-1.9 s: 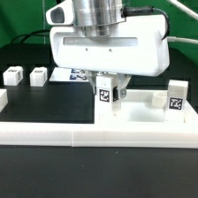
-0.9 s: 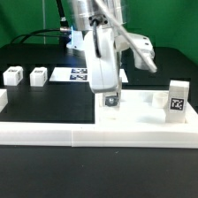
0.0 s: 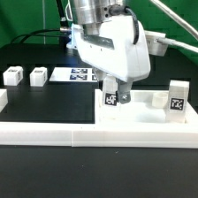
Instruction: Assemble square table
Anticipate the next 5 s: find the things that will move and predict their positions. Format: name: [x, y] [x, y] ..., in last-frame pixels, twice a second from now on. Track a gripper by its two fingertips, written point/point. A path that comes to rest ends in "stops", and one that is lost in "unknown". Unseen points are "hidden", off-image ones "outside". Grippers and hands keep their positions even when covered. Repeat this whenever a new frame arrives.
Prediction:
gripper: [104, 91]/[121, 101] [95, 93]/[129, 97] [105, 94]/[126, 96] [103, 95]/[116, 98] [110, 95]/[111, 100] [106, 93]/[115, 102] [98, 95]/[124, 100] [93, 95]/[132, 95] [101, 95]/[118, 96] [103, 94]/[111, 98] [109, 94]/[109, 98]

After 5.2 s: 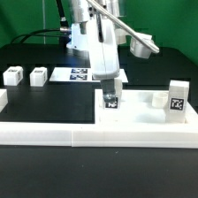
gripper: [108, 93]/[109, 101] [101, 93]/[122, 99] [87, 95]/[124, 96] [92, 99]/[124, 99] [101, 98]/[116, 100] [107, 96]/[116, 101] [115, 99]/[115, 105] [105, 92]/[118, 102] [97, 93]/[126, 99] [91, 98]/[129, 98] [101, 97]/[117, 99]

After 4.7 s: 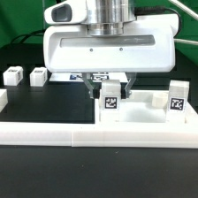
gripper: [96, 98]/[123, 98] [101, 97]/[116, 99] [106, 96]/[111, 101] [110, 95]/[108, 101] [110, 94]/[108, 103] [99, 92]/[121, 100] [93, 97]/[130, 101] [101, 98]/[119, 101] [101, 97]/[118, 101] [95, 96]/[123, 103] [94, 95]/[125, 103]

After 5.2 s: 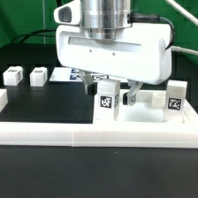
white table leg with tags: [175, 103] [175, 103] [175, 103] [175, 103] [176, 103] [177, 103] [177, 103] [177, 103] [177, 103] [174, 100] [169, 95]
white square tabletop: [141, 111] [141, 111] [141, 111] [141, 111] [141, 112] [142, 112] [142, 112] [142, 112] [142, 112] [138, 110] [132, 107]
gripper: [94, 95]/[125, 103] [94, 95]/[125, 103] [91, 77]/[126, 80] [92, 70]/[128, 72] [75, 96]/[111, 95] [78, 106]/[113, 104] [76, 110]/[112, 108] [78, 112]/[112, 111] [88, 113]/[101, 112] [93, 112]/[96, 112] [93, 112]/[96, 112]

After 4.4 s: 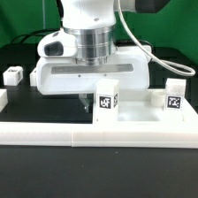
white table leg with tags: [107, 101] [108, 100] [109, 98] [110, 97] [121, 94] [122, 91] [121, 87] [127, 84] [136, 81] [137, 76] [142, 74]
white table leg with tags: [174, 101] [170, 96] [165, 91] [160, 87] [145, 80] [127, 74] [110, 70] [104, 67] [104, 66] [99, 64] [94, 67]
white square tabletop: [140, 110] [133, 108] [126, 105] [120, 102] [107, 99] [94, 96] [87, 95] [92, 95] [101, 97] [96, 96] [102, 101]
gripper: [93, 112]/[96, 112] [93, 112]/[96, 112] [93, 112]/[96, 112] [81, 110]/[83, 109] [78, 111]/[80, 110] [86, 115]/[86, 114] [80, 115]/[80, 114] [112, 117]/[111, 115] [134, 123]/[132, 122] [127, 120]/[125, 118] [139, 118]/[136, 117]

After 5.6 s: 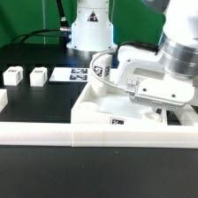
white table leg with tags: [157, 75] [153, 76] [151, 79] [156, 75] [158, 76] [157, 80] [156, 83] stops
white table leg with tags: [101, 73] [97, 75] [96, 80] [101, 75] [103, 75] [102, 77] [101, 79] stops
white square tabletop: [122, 107] [118, 108] [121, 111] [127, 108] [129, 107] [128, 108] stops
gripper: [161, 115]/[158, 115] [159, 116]/[156, 116] [162, 116]/[159, 116] [170, 113]/[167, 112] [168, 113]/[154, 111] [168, 113]/[136, 106] [167, 114]/[135, 106] [155, 73]/[120, 60] [88, 59]/[57, 41] [78, 64]/[56, 41] [48, 59]/[45, 36]

